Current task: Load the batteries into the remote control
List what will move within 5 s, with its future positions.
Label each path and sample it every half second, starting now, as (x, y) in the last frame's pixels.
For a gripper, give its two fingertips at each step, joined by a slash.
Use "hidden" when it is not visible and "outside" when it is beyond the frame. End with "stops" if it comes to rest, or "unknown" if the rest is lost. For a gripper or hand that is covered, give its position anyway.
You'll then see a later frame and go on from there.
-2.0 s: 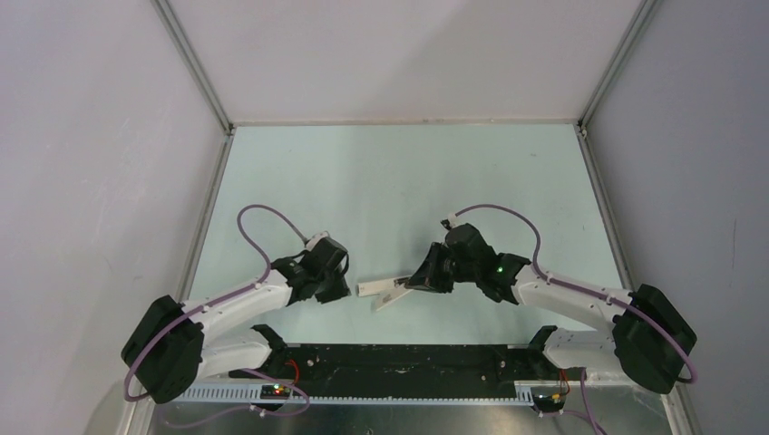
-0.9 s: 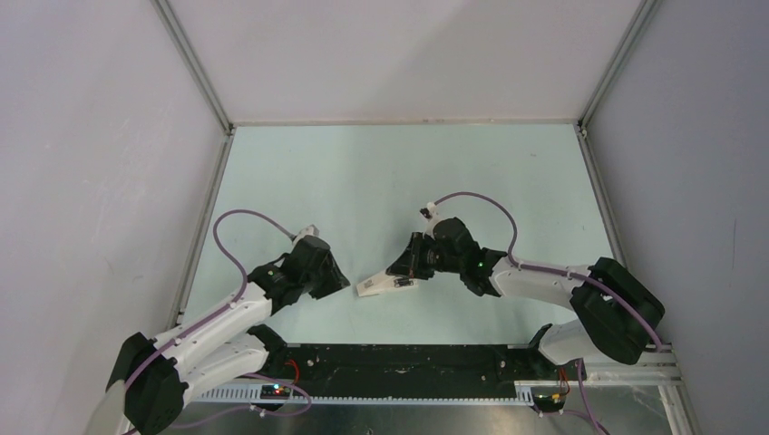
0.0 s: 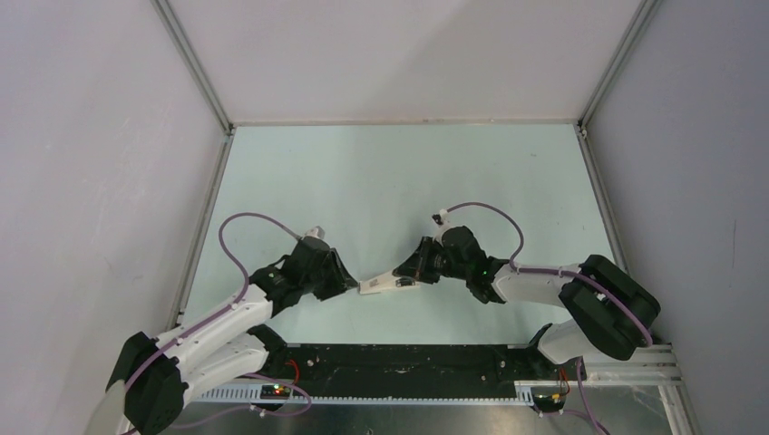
robot's left gripper: (345, 288)/(356, 283) (346, 288)/(357, 283) (348, 288)/(359, 283) (348, 289)/(359, 284) (351, 287)/(364, 281) (355, 287)/(366, 282) (357, 288)/(368, 282) (362, 287)/(372, 282) (364, 288)/(374, 283) stops
robot's right gripper: (395, 271)/(395, 271) (392, 267)/(392, 267) (396, 269)/(396, 269) (397, 270)/(397, 270) (396, 272)/(396, 272) (399, 273)/(399, 273) (399, 275)/(399, 275) (401, 276)/(401, 276) (403, 278)/(405, 279) (407, 278)/(414, 281) (418, 282)/(430, 288)

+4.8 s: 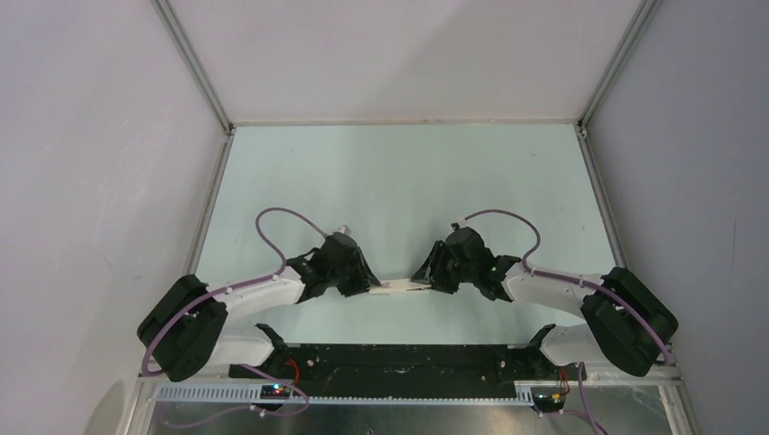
robot's right gripper: (413, 278)/(423, 284) (430, 283)/(442, 289) (429, 282)/(438, 284) (425, 284)/(431, 285) (424, 285)/(429, 285) (424, 286)/(428, 286) (423, 286)/(429, 287) (422, 285)/(428, 286) (419, 279)/(424, 280) (415, 273)/(421, 274) (417, 281)/(437, 282)

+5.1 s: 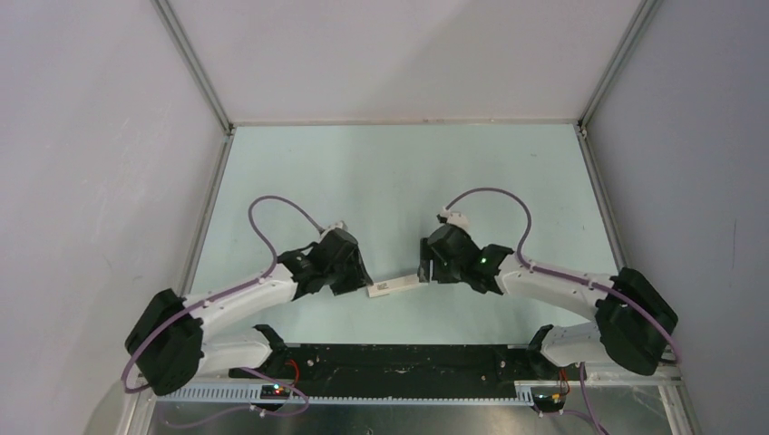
white remote control: (398, 286) (397, 286) (396, 286) (395, 286) (393, 278) (381, 256) (369, 234) (358, 217) (351, 229) (344, 242) (337, 254)
robot's left gripper: (357, 286)/(371, 281) (328, 246)/(352, 238) (308, 249)/(334, 238) (303, 249)/(329, 237) (305, 250)/(330, 239) (314, 233)/(339, 230) (329, 200)/(347, 202) (338, 189)/(348, 191) (349, 194)/(354, 193) (340, 209)/(346, 207) (327, 236)/(336, 232)
robot's right gripper: (419, 273)/(445, 272) (401, 286)/(417, 264) (405, 298)/(410, 274) (407, 290)/(409, 278) (403, 284)/(407, 276) (377, 254)/(380, 251) (366, 229)/(363, 230) (364, 230)/(361, 232) (360, 232)/(358, 234) (365, 229)/(372, 235) (426, 229)/(455, 234)

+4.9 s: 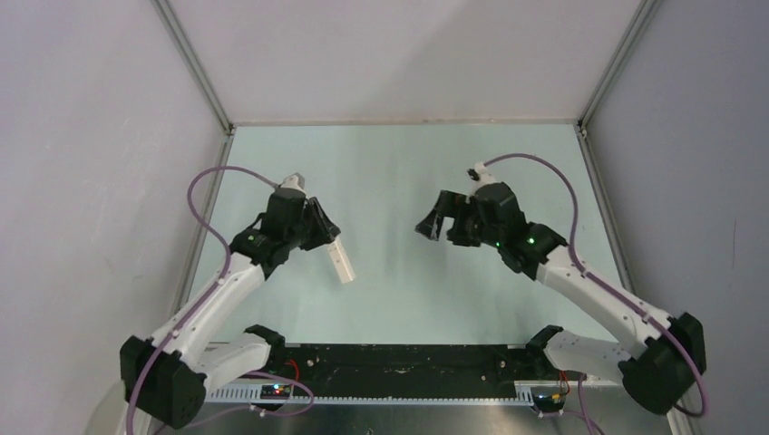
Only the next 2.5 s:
white remote control: (338, 254) (335, 260) (332, 267) stops
robot's left gripper: (328, 234)/(337, 230) (323, 255)/(332, 252) (316, 256)/(337, 250) (299, 240)/(330, 227) (265, 247)/(296, 238) (245, 253)/(279, 243)
robot's right gripper: (418, 227)/(446, 231) (441, 245)/(471, 248) (446, 247)/(477, 251) (468, 240)/(500, 247) (555, 227)/(589, 242) (599, 234)/(633, 254)

